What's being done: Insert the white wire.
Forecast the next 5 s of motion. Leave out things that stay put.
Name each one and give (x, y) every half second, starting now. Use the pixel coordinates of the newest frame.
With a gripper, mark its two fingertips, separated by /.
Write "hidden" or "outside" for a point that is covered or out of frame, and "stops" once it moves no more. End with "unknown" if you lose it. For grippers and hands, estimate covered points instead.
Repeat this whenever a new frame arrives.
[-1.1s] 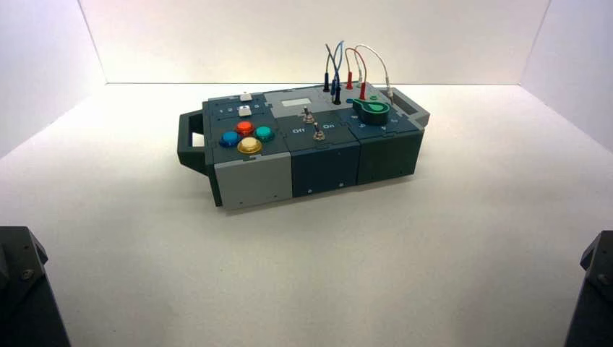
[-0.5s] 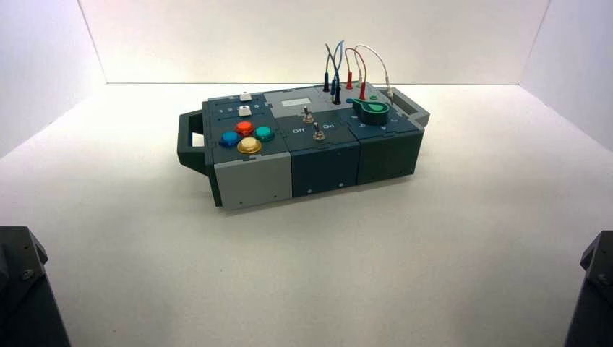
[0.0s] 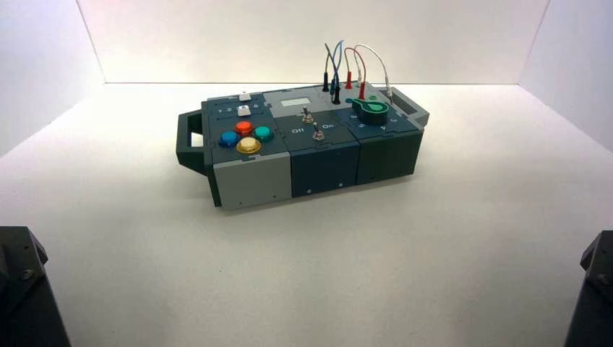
white wire: (374, 69) (374, 69) (374, 69) (374, 69) (374, 69) (374, 69) (373, 67) (369, 64) (366, 60) stops
robot's right gripper: outside (470, 21)/(529, 11) (441, 35)/(493, 24) (392, 66)/(435, 53) (381, 77)/(421, 64) (379, 79)/(411, 68) (395, 79)/(395, 79) (390, 74)/(390, 74) (382, 61)/(382, 61) (381, 60)/(381, 60) (376, 69)/(376, 69)

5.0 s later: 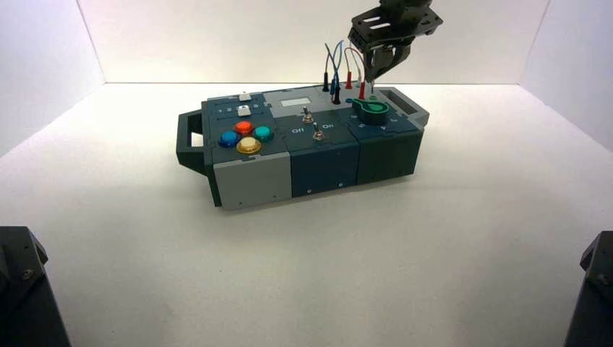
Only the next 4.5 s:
robot's right gripper: (376, 69)/(376, 69) (376, 69)/(377, 69) (376, 70)/(377, 70) (375, 75)/(375, 75) (376, 80)/(376, 80) (379, 86)/(379, 86) (380, 88)/(380, 88) (376, 94)/(396, 86) (381, 75)/(404, 65) (408, 57)/(434, 47)

